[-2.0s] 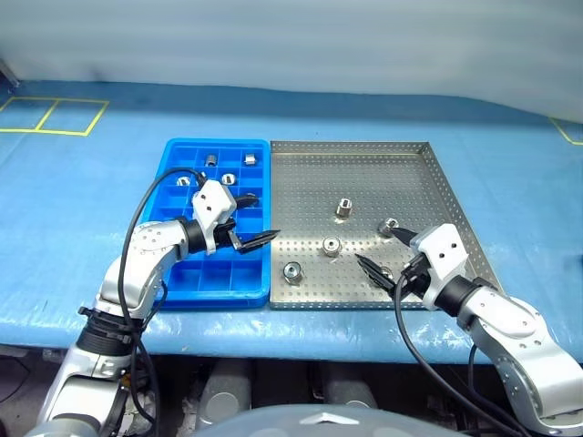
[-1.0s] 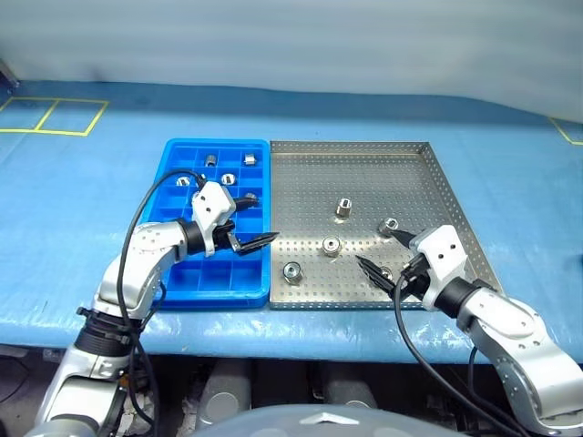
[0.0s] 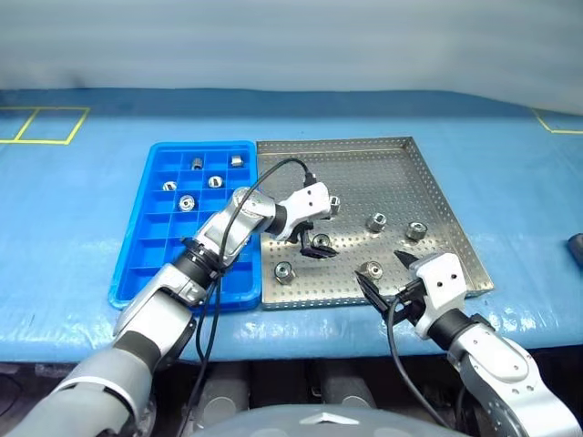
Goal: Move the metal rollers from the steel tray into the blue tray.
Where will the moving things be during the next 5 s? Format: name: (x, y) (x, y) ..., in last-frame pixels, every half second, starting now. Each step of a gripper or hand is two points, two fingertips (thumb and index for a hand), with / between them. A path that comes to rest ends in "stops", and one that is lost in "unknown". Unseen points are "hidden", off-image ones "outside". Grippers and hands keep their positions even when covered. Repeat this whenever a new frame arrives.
metal roller: (321, 243) (315, 221) (309, 194) (223, 185) (179, 216) hidden hidden (159, 225) (155, 229) stops
metal roller: (284, 272) (281, 272) (279, 272) (294, 272) (302, 272) (302, 272) (294, 272) (288, 272) (284, 271) (296, 266) (313, 222)
metal roller: (332, 205) (328, 204) (325, 204) (346, 208) (358, 211) (358, 211) (346, 208) (337, 206) stops
metal roller: (376, 222) (371, 221) (369, 220) (392, 229) (402, 234) (402, 234) (391, 229) (381, 224) stops
metal roller: (371, 271) (367, 270) (365, 269) hidden hidden hidden (382, 277) (374, 274) (371, 272) stops
left gripper: (330, 217)/(340, 253) (322, 205)/(332, 232) (311, 188)/(322, 204) (217, 180)/(235, 187) (171, 208)/(189, 210) (199, 182)/(230, 191) (281, 191)/(297, 225) (302, 237)/(297, 274) (299, 254)/(284, 290) (307, 254)/(297, 281) (320, 212)/(322, 231)
right gripper: (355, 271)/(394, 251) (346, 267)/(384, 245) (334, 259)/(372, 235) (284, 243)/(313, 211) (268, 249)/(293, 215) (279, 254)/(307, 220) (332, 273)/(366, 244) (339, 274)/(376, 251) (333, 270)/(372, 248) (333, 266)/(372, 244) (326, 259)/(363, 233)

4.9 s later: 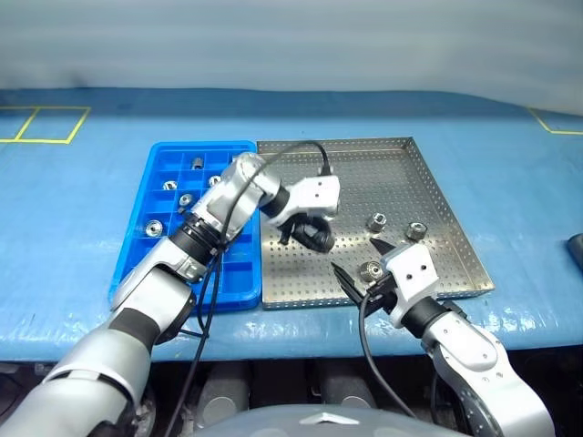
metal roller: (322, 240) (277, 195) (234, 217) (198, 239) (204, 242) (192, 246) (178, 255) (176, 257) (173, 259) (186, 253) (204, 245)
metal roller: (332, 205) (337, 206) (349, 209) (358, 211) (358, 211) (345, 209) (327, 204) (322, 202) (318, 200) (284, 188) (228, 206)
metal roller: (376, 222) (382, 224) (393, 230) (403, 234) (402, 234) (391, 228) (371, 221) (368, 219) (364, 218) (378, 223) (397, 232)
left gripper: (329, 231)/(327, 251) (282, 184)/(294, 199) (234, 207)/(249, 220) (193, 229)/(211, 239) (231, 186)/(260, 215) (291, 164)/(321, 188) (320, 175)/(351, 186) (315, 185)/(341, 195) (311, 195)/(331, 203) (278, 181)/(300, 192) (223, 197)/(246, 212)
right gripper: (331, 262)/(369, 238) (305, 255)/(338, 225) (277, 260)/(304, 224) (256, 265)/(277, 224) (269, 257)/(295, 220) (310, 243)/(347, 216) (338, 240)/(382, 223) (339, 238)/(385, 222) (340, 236)/(387, 221) (305, 236)/(343, 212) (269, 246)/(296, 212)

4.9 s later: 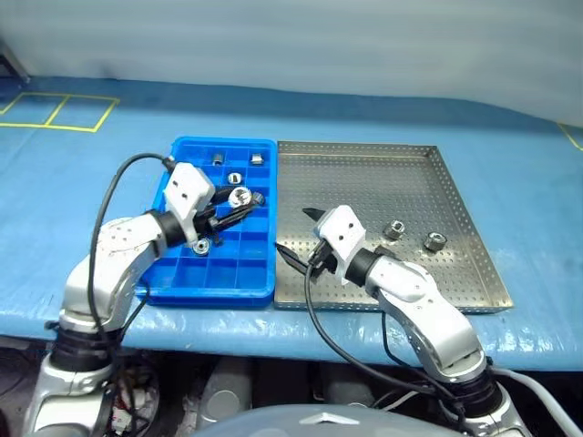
metal roller: hidden (197, 213) (197, 213) hidden (164, 226) (164, 226) (165, 225) (166, 225) (170, 223) (185, 217) (205, 210)
metal roller: (200, 246) (216, 239) (216, 239) (212, 242) (195, 248) (188, 251) (253, 216) (313, 203) (329, 212) hidden (369, 225)
metal roller: (240, 197) (181, 244) (178, 255) (172, 265) (155, 276) (149, 280) (150, 280) (150, 280) (154, 277) (159, 273) hidden
metal roller: (394, 230) (412, 239) (413, 240) (408, 238) (389, 229) (382, 224) (380, 225) (360, 217) (319, 201) (274, 192) (258, 203)
metal roller: hidden hidden hidden hidden (374, 274) (375, 274) (376, 275) (373, 280) (371, 284) hidden (414, 309)
left gripper: (236, 188)/(258, 203) (173, 234)/(197, 250) (190, 219)/(218, 245) (232, 194)/(264, 227) (296, 211)/(324, 248) (329, 231)/(355, 268) (334, 240)/(360, 279) (321, 235)/(348, 272) (287, 225)/(315, 257) (242, 222)/(273, 251) (223, 229)/(255, 257)
right gripper: (274, 242)/(302, 209) (246, 262)/(268, 222) (258, 254)/(284, 218) (289, 239)/(321, 212) (348, 226)/(381, 213) (373, 222)/(399, 216) (371, 224)/(393, 218) (351, 220)/(372, 211) (310, 207)/(330, 195) (266, 199)/(284, 185) (250, 211)/(267, 196)
human hand: outside outside outside outside (186, 180)/(176, 177) (188, 225)/(178, 217) (256, 216)/(245, 208) (406, 211)/(394, 203) (512, 233)/(500, 222) outside outside

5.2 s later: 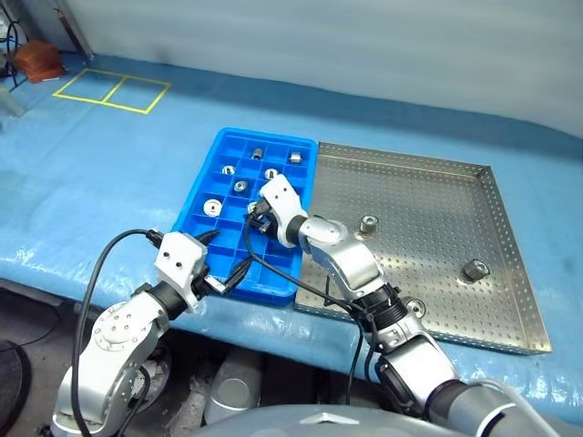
metal roller: (212, 208) (213, 208) (189, 216) (165, 226) (156, 229) (154, 231) (140, 239) (130, 244) stops
metal roller: (369, 225) (374, 225) (352, 216) (330, 211) (349, 211) (369, 236) (357, 230) (351, 228) (359, 192) (362, 195) (363, 195)
metal roller: hidden hidden hidden (141, 286) (141, 286) (140, 287) (128, 297) (119, 305) stops
metal roller: (255, 209) (262, 219) (242, 223) (221, 228) (213, 229) (211, 230) (199, 234) (189, 238) stops
metal roller: (414, 309) hidden hidden (370, 278) (370, 278) (369, 277) (358, 273) (350, 269) stops
left gripper: (220, 231)/(252, 258) (240, 214)/(271, 243) (275, 204)/(298, 234) (308, 197)/(322, 226) (322, 195)/(338, 221) (330, 197)/(349, 226) (359, 206)/(379, 233) (352, 216)/(365, 239) (347, 218)/(353, 226) (350, 213)/(359, 224) (357, 183)/(377, 207)
right gripper: (247, 217)/(264, 202) (264, 201)/(293, 184) (304, 209)/(341, 198) (334, 228)/(375, 218) (345, 235)/(389, 227) (346, 240)/(391, 233) (356, 267)/(402, 261) (368, 278)/(414, 275) (370, 277)/(415, 274) (368, 274)/(413, 270) (366, 273)/(411, 269)
human hand: outside outside outside (319, 216)/(319, 196) (413, 259)/(404, 245) (572, 366)/(559, 355) outside (365, 231)/(344, 221) (360, 202)/(348, 185) (565, 335)/(556, 326) outside

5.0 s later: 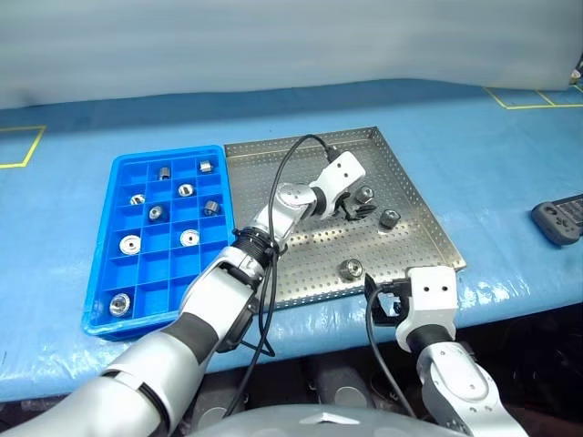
metal roller: (130, 244) (127, 247) (123, 250) (118, 253) (109, 259) (104, 263) (118, 252) hidden hidden hidden hidden
metal roller: (363, 195) (360, 194) (355, 192) (351, 191) (342, 189) (338, 189) (351, 191) (403, 208) (415, 214) (418, 216) (419, 216)
metal roller: (119, 305) (117, 308) (113, 311) (110, 314) (103, 322) (99, 326) (110, 313) hidden (168, 270) hidden hidden
metal roller: (189, 238) (187, 239) (183, 241) (179, 243) (171, 247) (167, 249) (179, 242) (224, 226) (235, 223) stops
metal roller: (350, 269) (347, 268) (345, 267) (342, 265) (335, 264) (332, 251) (334, 198) (242, 181) (204, 215) (205, 235) hidden
left gripper: (357, 183)/(377, 207) (352, 196)/(364, 225) (350, 214)/(354, 249) (348, 232)/(343, 273) (343, 246)/(344, 275) (342, 242)/(346, 263) (351, 185)/(359, 206) (240, 168)/(263, 176) (199, 205)/(224, 207) (202, 219)/(225, 225) (210, 196)/(245, 215)
right gripper: (366, 273)/(411, 269) (365, 279)/(409, 275) (362, 284)/(406, 280) (360, 290)/(404, 285) (367, 286)/(411, 284) (362, 276)/(405, 274) (344, 248)/(385, 240) (280, 240)/(312, 225) (263, 246)/(296, 220) (261, 249)/(293, 221) (271, 245)/(304, 220)

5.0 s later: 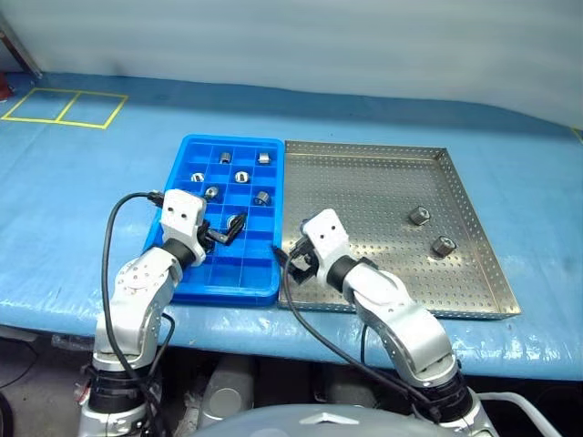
metal roller: hidden (175, 221) (171, 222) (171, 222) (174, 221) (179, 219) (185, 217) (185, 217) (175, 222) (162, 228) (157, 229)
metal roller: (419, 216) (409, 210) hidden hidden hidden hidden (265, 205) (261, 217) hidden (237, 256) (233, 256)
metal roller: hidden (159, 274) (155, 276) (155, 276) (157, 275) (162, 272) (167, 269) (166, 270) (158, 275) (149, 281) (144, 285)
metal roller: (237, 222) hidden (226, 224) (226, 224) (228, 224) (233, 223) (238, 222) (238, 222) (229, 225) (218, 228) (213, 229)
metal roller: hidden (197, 244) (193, 246) (193, 247) (194, 247) (200, 245) (206, 243) (204, 244) (196, 247) (185, 252) (180, 255)
left gripper: (210, 196)/(245, 215) (271, 206)/(304, 229) (290, 218)/(322, 247) (301, 231)/(331, 262) (296, 238)/(325, 270) (271, 242)/(301, 273) (247, 247)/(278, 276) (248, 247)/(278, 278) (274, 241)/(301, 276) (302, 239)/(325, 278) (306, 242)/(329, 282)
right gripper: (271, 245)/(304, 220) (352, 192)/(390, 184) (371, 189)/(407, 187) (388, 193)/(420, 198) (375, 197)/(400, 201) (325, 203)/(348, 199) (276, 210)/(296, 197) (270, 219)/(295, 203) (323, 209)/(355, 197) (375, 208)/(414, 203) (408, 225)/(447, 226)

